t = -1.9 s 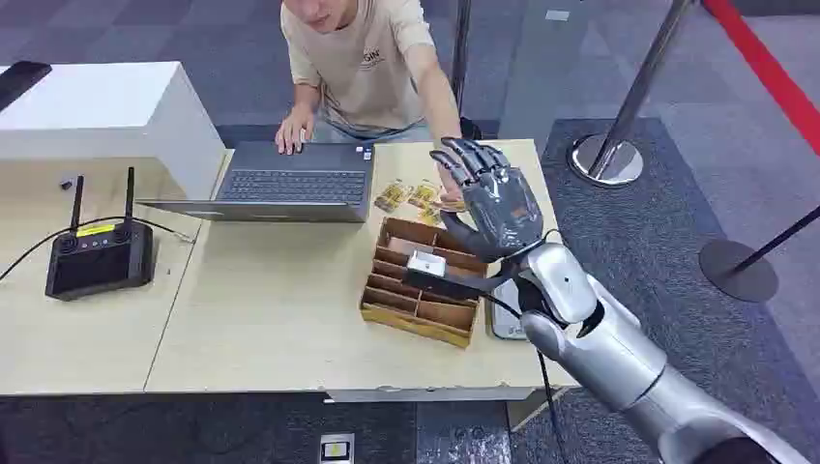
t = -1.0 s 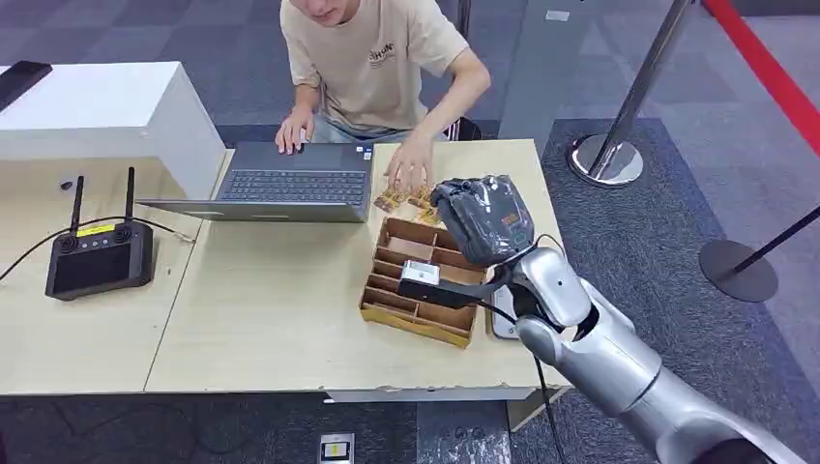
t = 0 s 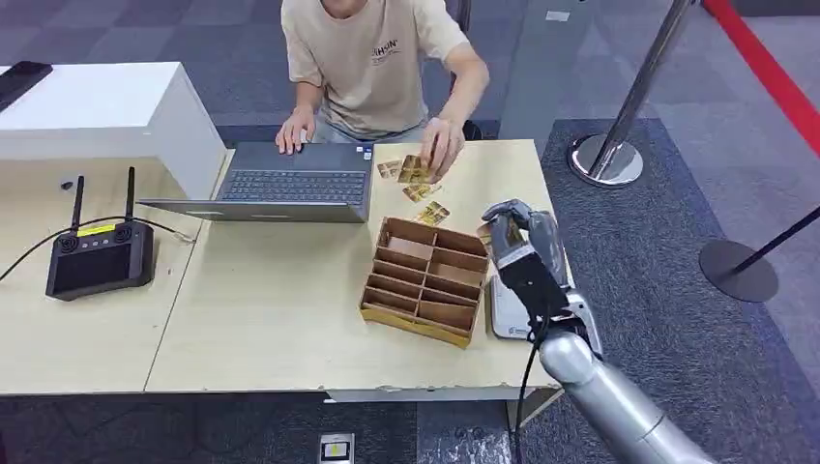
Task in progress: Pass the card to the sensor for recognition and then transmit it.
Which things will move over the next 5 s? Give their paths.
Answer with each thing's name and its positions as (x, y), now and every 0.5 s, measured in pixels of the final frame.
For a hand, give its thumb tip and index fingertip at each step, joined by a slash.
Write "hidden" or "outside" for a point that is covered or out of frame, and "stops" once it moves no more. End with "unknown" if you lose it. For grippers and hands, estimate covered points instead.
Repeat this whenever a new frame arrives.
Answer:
gold printed card: (492, 235) (518, 253) (524, 277) (516, 294) (515, 294) (525, 299) (536, 304) (540, 306) (542, 306) hidden hidden
gold printed card: (415, 169) (440, 245) (447, 281) (446, 275) stops
gold printed card: (395, 168) (395, 168) (395, 168) (395, 168) (397, 171) (407, 186) (417, 201) stops
robot hand: (495, 227)/(484, 218) (522, 245)/(511, 238) (529, 270)/(518, 263) (522, 287)/(511, 278) (519, 288)/(509, 279) (527, 294)/(516, 283) (535, 300)/(523, 286) (539, 302)/(526, 288) (541, 302)/(529, 288) (600, 252)/(592, 239) (556, 138)/(545, 124)
human hand on the right: (423, 162)/(427, 174) (420, 234)/(430, 252) (412, 277)/(428, 290) (405, 221)/(419, 233) (393, 196)/(403, 206) (397, 197)/(405, 210) (400, 198)/(408, 213) (401, 200)/(411, 214) (404, 200)/(410, 212) (407, 200)/(411, 211) (413, 193)/(417, 209)

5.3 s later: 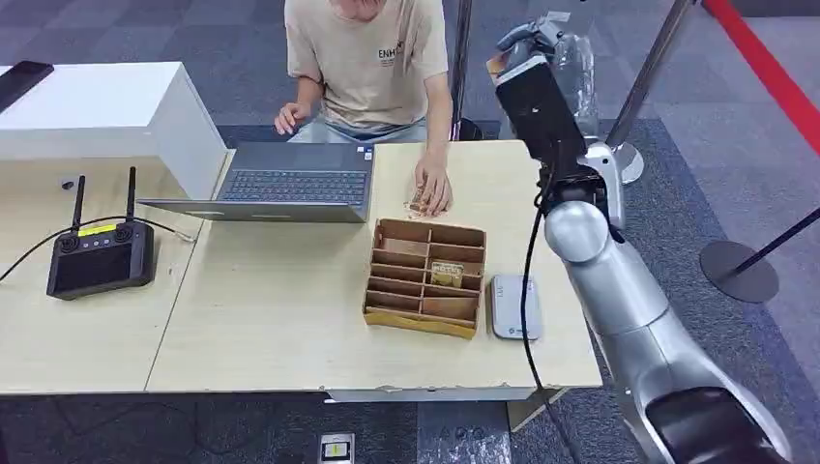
gold printed card: (501, 65) hidden hidden hidden (422, 167) (423, 178) (423, 189) (424, 200) stops
robot hand: (511, 62)/(498, 47) (420, 118)/(414, 103) (411, 156)/(402, 141) (420, 163)/(411, 146) (421, 193)/(403, 137) (429, 208)/(422, 127) (432, 223)/(431, 142) (433, 239)/(435, 163) (437, 238)/(433, 196) (442, 246)/(439, 200) (444, 257)/(447, 209)
human hand on the right: (418, 187)/(422, 206) (422, 173)/(429, 186) (405, 187)/(418, 192) (418, 183)/(428, 192) (424, 164)/(434, 175) (409, 168)/(424, 190) (400, 182)/(417, 203) (395, 197)/(412, 212) (397, 198)/(414, 213) (403, 184)/(416, 201) (406, 185)/(415, 202)

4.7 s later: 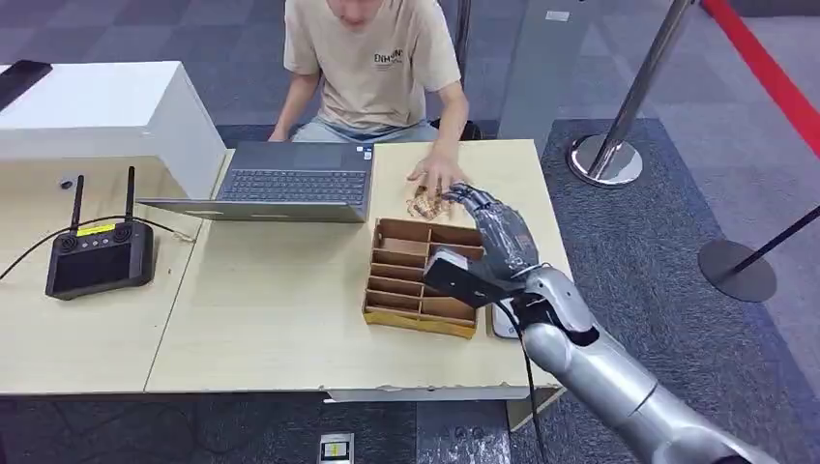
robot hand: (443, 251)/(442, 195) (445, 260)/(450, 219) (445, 268)/(453, 232) (444, 273)/(452, 237) (444, 278)/(450, 240) (447, 281)/(448, 238) (450, 283)/(446, 235) (450, 286)/(445, 222) (450, 286)/(445, 220) (448, 260)/(463, 187) (454, 245)/(469, 170)
human hand on the right: (409, 178)/(418, 195) (404, 190)/(413, 207) (403, 195)/(411, 211) stops

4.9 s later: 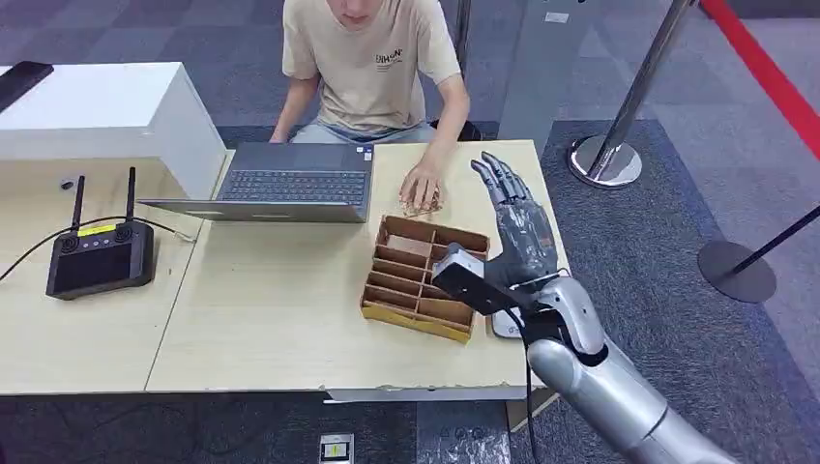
robot hand: (454, 245)/(473, 163) (456, 244)/(455, 199) (460, 245)/(454, 236) (454, 259)/(449, 250) (447, 274)/(445, 264) (442, 285)/(439, 260) (437, 285)/(434, 256) (434, 274)/(430, 240) (433, 279)/(436, 242) (433, 287)/(433, 253) (434, 286)/(436, 262)
human hand on the right: (402, 194)/(406, 205) (388, 219)/(404, 232) (393, 205)/(396, 222) (405, 200)/(409, 217) (416, 195)/(423, 212) stops

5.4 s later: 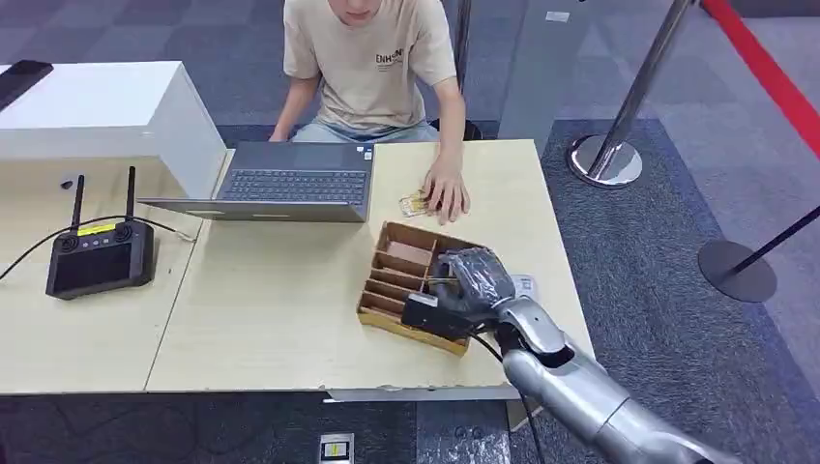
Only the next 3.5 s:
brown cardboard organizer: (424, 287) (432, 276) (434, 267) stops
gold printed card: (442, 281) (446, 265) (442, 217) hidden hidden hidden hidden (428, 191)
robot hand: (436, 285)/(438, 269) (436, 267)/(437, 253) (434, 223)/(433, 209) (432, 183)/(428, 170) (429, 144)/(423, 132) (490, 141)/(491, 120) (551, 138)/(558, 108) (600, 136)/(612, 99)
human hand on the right: (422, 194)/(429, 210) (423, 194)/(429, 210) (427, 190)/(432, 205) (420, 172)/(429, 190) (414, 155)/(427, 174) (410, 165)/(422, 183) (407, 175)/(417, 193) (404, 183)/(413, 200)

